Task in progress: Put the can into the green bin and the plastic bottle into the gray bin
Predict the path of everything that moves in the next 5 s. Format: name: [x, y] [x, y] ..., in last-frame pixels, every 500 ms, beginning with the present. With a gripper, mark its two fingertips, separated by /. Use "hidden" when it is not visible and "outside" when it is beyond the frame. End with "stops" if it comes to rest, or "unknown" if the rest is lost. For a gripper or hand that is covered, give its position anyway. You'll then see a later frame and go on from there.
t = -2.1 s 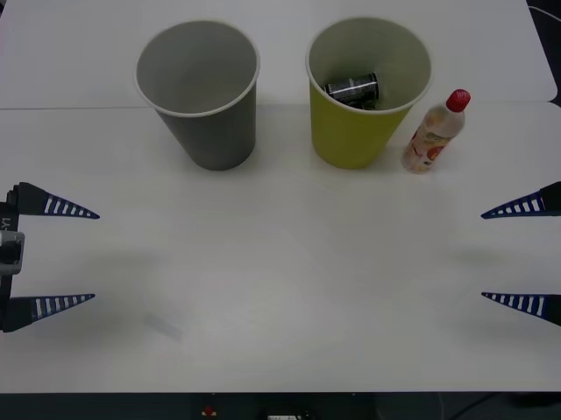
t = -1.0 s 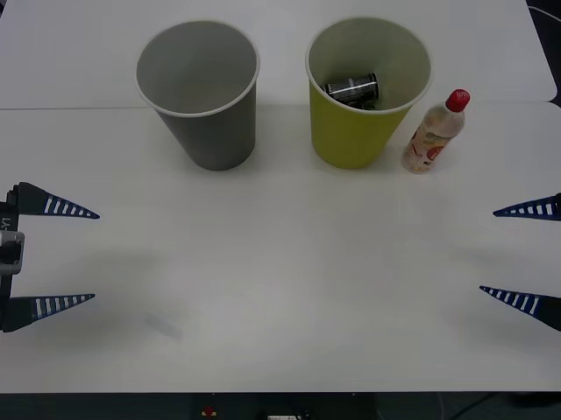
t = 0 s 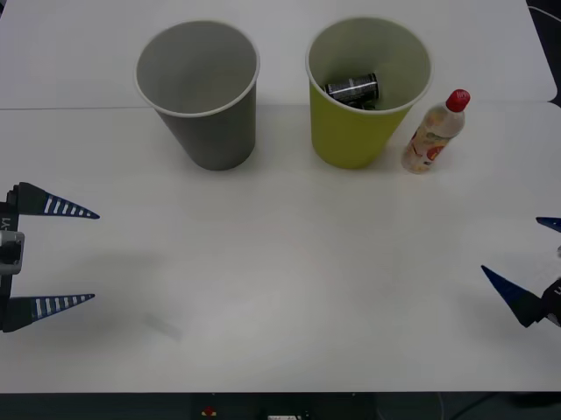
plastic bottle with red cap: [436, 134] [436, 134] [436, 134] [436, 134] [436, 134] [436, 134] [436, 134] [436, 134] [437, 133] [442, 138] [454, 149]
robot's right gripper: [488, 267]/[538, 222] [486, 246]/[544, 219] [478, 221]/[538, 204] [443, 209]/[494, 188] [423, 194]/[470, 172] [417, 170]/[464, 152] [410, 152]/[459, 138] [406, 136]/[456, 125] [416, 133]/[442, 127] [425, 135]/[437, 131] [437, 147]/[450, 143]

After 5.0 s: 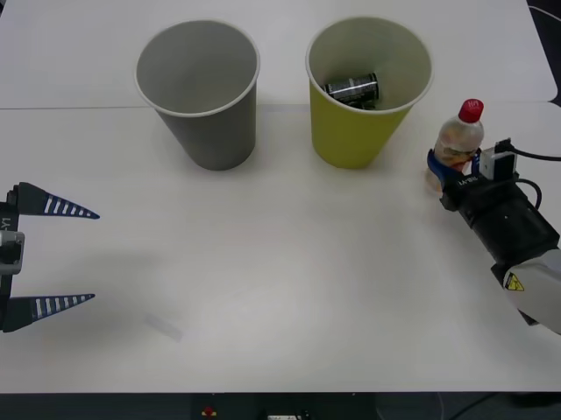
plastic bottle with red cap: [454, 149] [470, 152] [491, 155] [509, 148] [488, 108] [461, 65] [379, 19] [287, 7] [217, 18] [185, 38] [183, 70]
robot's right gripper: [437, 147]/[450, 143] [450, 154]/[462, 150] [466, 161]/[477, 157] [479, 154]/[488, 152] [480, 129]/[488, 126] [436, 81]/[444, 75] [355, 25]/[365, 19] outside [187, 12]/[200, 5] [160, 20]/[173, 13] [149, 18]/[175, 4]

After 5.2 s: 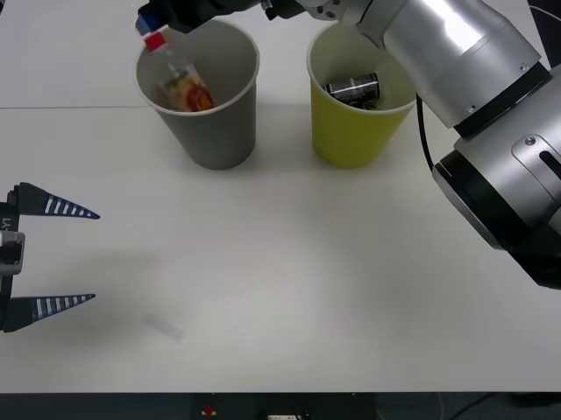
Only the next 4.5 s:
plastic bottle with red cap: [182, 82] [217, 93] [215, 103] [210, 114] stops
robot's right gripper: [139, 22]/outside outside outside outside [436, 42]/outside [499, 120]/[515, 65] [505, 200]/[518, 135] [499, 234]/[507, 162] [491, 243]/[494, 167] [485, 251]/[484, 173]

